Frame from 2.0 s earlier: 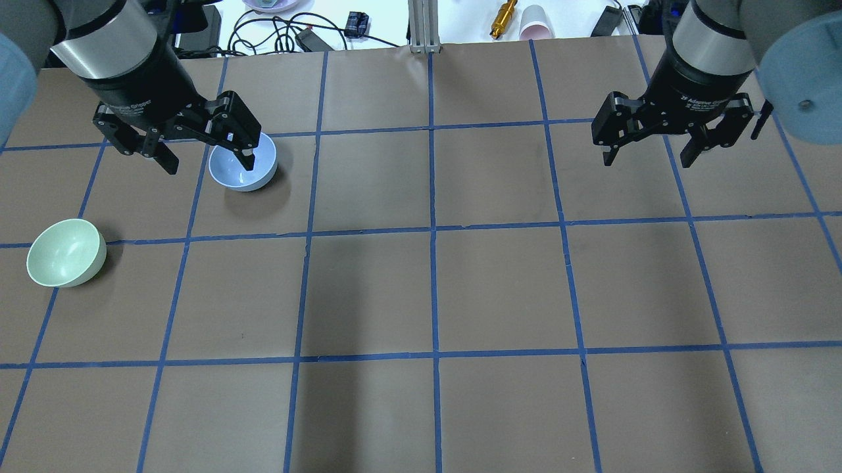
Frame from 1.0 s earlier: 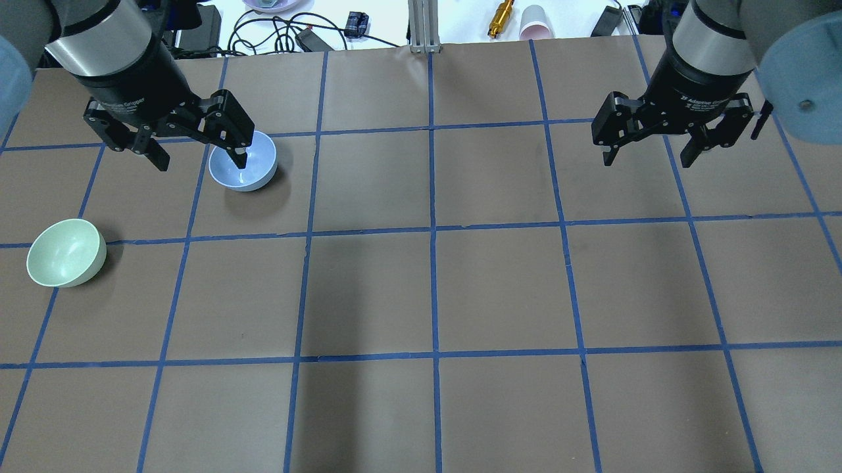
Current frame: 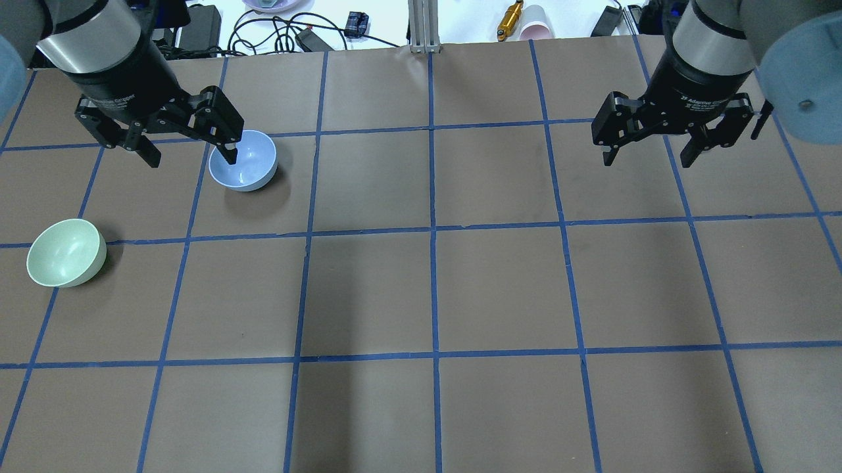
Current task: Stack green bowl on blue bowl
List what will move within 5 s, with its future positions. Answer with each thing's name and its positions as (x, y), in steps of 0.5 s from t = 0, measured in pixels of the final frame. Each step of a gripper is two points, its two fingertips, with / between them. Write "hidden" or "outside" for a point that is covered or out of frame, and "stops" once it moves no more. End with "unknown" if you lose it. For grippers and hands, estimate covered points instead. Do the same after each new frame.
robot's left gripper: (160, 162)/(230, 158) (78, 169)/(143, 160) (14, 194)/(72, 184) outside/(40, 207) outside/(34, 225) (12, 239)/(50, 237) (32, 255)/(64, 254) (39, 258)/(68, 258) (51, 256)/(73, 256) (56, 257)/(72, 257) (60, 255)/(64, 255)

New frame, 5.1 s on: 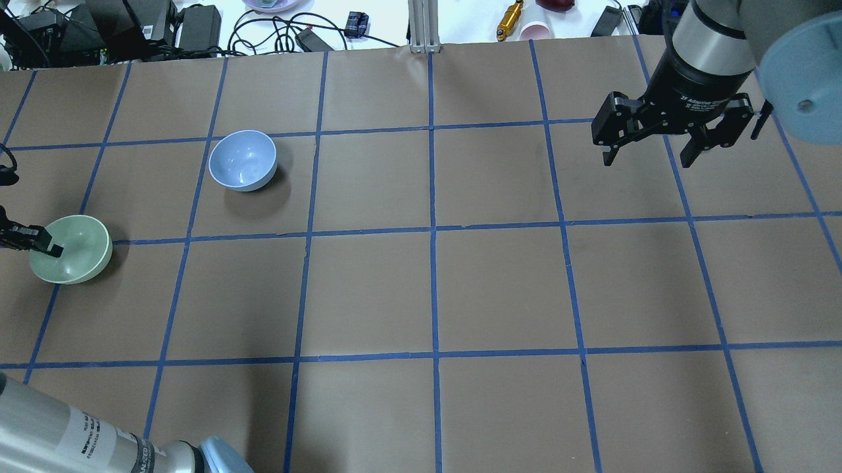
green bowl: (71, 250) (61, 238) (55, 224) (81, 192) (133, 143) (184, 120) (212, 119) (225, 130) (229, 135) (235, 147) (239, 155)
robot's left gripper: (57, 253)/(61, 253) (46, 244)/(49, 244) (42, 226)/(45, 226) (80, 184)/(82, 184) (115, 155)/(118, 154) (175, 130)/(178, 129) (201, 134)/(204, 132) (210, 144)/(213, 143) (214, 151)/(217, 150) (205, 152)/(222, 145) (185, 144)/(220, 130)

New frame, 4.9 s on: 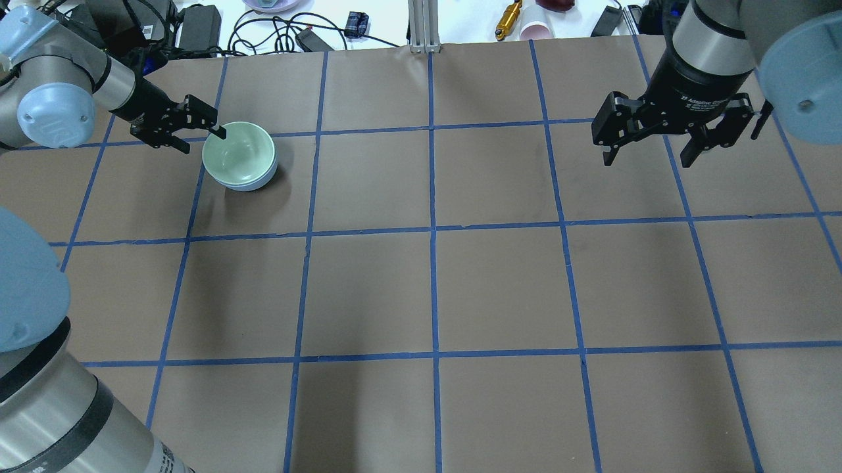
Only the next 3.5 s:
robot's left gripper: (190, 147)/(223, 133) (181, 134)/(223, 124) (181, 127)/(233, 116) (191, 126)/(253, 123) (177, 135)/(245, 133) (171, 146)/(241, 145) (178, 158)/(247, 157) (176, 158)/(245, 157)

